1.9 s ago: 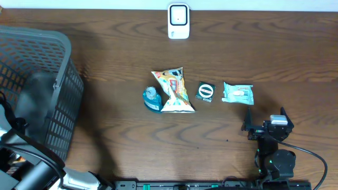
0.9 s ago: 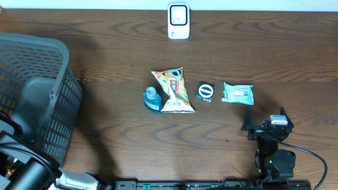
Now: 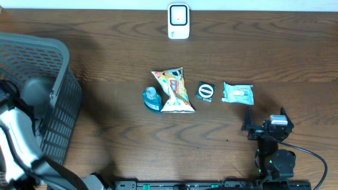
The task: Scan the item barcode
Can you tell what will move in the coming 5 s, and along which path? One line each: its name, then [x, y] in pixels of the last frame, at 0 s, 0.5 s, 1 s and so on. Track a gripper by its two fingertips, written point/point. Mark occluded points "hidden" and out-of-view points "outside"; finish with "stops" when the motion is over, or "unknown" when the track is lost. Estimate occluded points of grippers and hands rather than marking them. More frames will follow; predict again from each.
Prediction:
orange tissue pack: hidden hidden hidden hidden [2, 56] hidden hidden [205, 71] stops
robot's left gripper: [22, 130]/[22, 129] [24, 72]/[24, 71] [7, 126]/[10, 95] [27, 140]/[31, 127] outside [173, 33]/[175, 33] [190, 68]/[200, 68] [153, 50]/[184, 50] [87, 70]/[119, 56] [85, 76]/[116, 61] [17, 29]/[61, 11]

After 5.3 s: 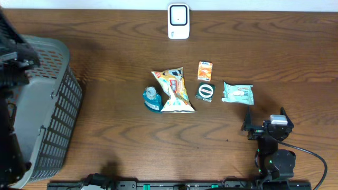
robot's left gripper: outside outside/[6, 50] outside outside outside outside outside outside outside [23, 129]/[56, 120] [46, 122]/[78, 115]
robot's right gripper: [249, 106]/[280, 108] [249, 106]/[280, 108] [249, 106]/[280, 108] [249, 106]/[280, 108] [249, 106]/[280, 108] [250, 106]/[281, 107] [249, 106]/[280, 108] [249, 106]/[280, 108] [249, 106]/[280, 108] [238, 109]/[264, 107] [227, 110]/[251, 101]

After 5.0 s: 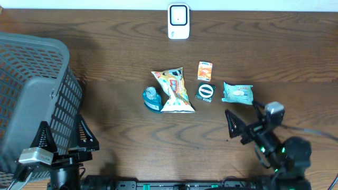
small dark green box with white ring: [205, 92] [205, 92] [205, 92] [205, 92] [205, 92] [207, 95] [210, 104] [211, 107] [204, 92] [195, 71] hidden
robot's left gripper: [46, 122]/[78, 115] [56, 127]/[87, 118] [63, 134]/[92, 124] [68, 142]/[97, 132] [71, 151]/[100, 140] stops
robot's right gripper: [227, 110]/[251, 101] [216, 95]/[237, 92] [202, 89]/[224, 92] [207, 81]/[231, 86] [194, 85]/[217, 90] [200, 88]/[212, 90] [203, 100]/[215, 101] [202, 106]/[214, 106] [196, 94]/[208, 94] [184, 32]/[196, 31] [179, 5]/[191, 4]

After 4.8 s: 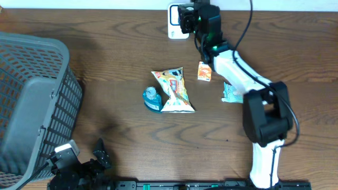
small dark green box with white ring: hidden hidden hidden hidden [322, 69] [321, 82] [320, 90] stops
robot's right gripper: [181, 8]/[193, 6] [170, 2]/[181, 0] [180, 8]/[192, 6] [293, 17]/[307, 19] [328, 61]/outside [332, 89]/outside [319, 44]/[332, 65] [231, 33]/[255, 44] [201, 54]/[228, 58] [193, 68]/[220, 70] [186, 79]/[213, 79]

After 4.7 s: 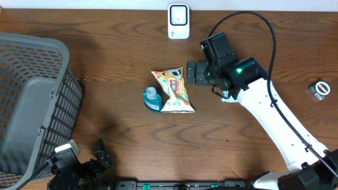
orange tissue pack: hidden hidden [205, 71] [205, 71] [205, 71] [205, 71] [205, 71] hidden hidden hidden [212, 92]
robot's right gripper: [188, 72]/[216, 73] [185, 80]/[212, 79] [184, 76]/[211, 76] [188, 98]/[213, 99] [190, 105]/[215, 107] [189, 107]/[214, 109] [190, 93]/[214, 96] [188, 73]/[208, 74] [189, 67]/[206, 66] [204, 68]/[204, 68] [213, 84]/[213, 84]

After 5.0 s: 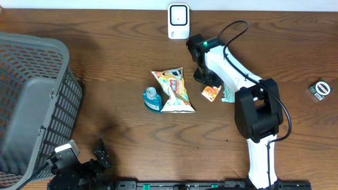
orange tissue pack: [212, 92] [206, 97] [200, 102] [186, 75] [169, 31] [170, 19] [212, 31] [261, 54] [309, 77] [309, 77] hidden
robot's right gripper: [213, 84]/[213, 84] [210, 106]/[210, 106] [204, 108]/[204, 108] [187, 66]/[187, 66] [170, 9]/[170, 9] [176, 10]/[176, 10] [220, 20]/[220, 20] [311, 56]/[318, 62] [303, 35]/[323, 55] [245, 21]/[271, 34] [200, 70]/[227, 76]

